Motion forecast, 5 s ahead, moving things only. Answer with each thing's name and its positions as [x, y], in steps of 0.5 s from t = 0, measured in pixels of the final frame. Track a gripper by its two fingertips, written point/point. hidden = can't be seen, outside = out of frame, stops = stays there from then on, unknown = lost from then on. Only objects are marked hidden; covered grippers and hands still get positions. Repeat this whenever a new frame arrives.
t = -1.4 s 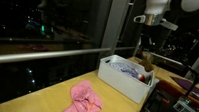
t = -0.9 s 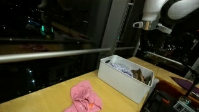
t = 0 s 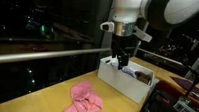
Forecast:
pink cloth: [85, 100] [85, 100] [85, 100] [82, 100] [77, 99] [81, 91] [96, 76] [123, 65] [136, 57] [131, 59] [129, 64]
gripper: [114, 58]/[120, 68] [97, 67]/[101, 80] [84, 80]/[87, 93] [81, 90]/[83, 102] [78, 93]/[79, 99] [82, 87]/[82, 87] [98, 68]/[98, 68] [125, 59]/[125, 59] [140, 52]/[140, 52] [131, 52]/[131, 53] [130, 54]/[131, 57]

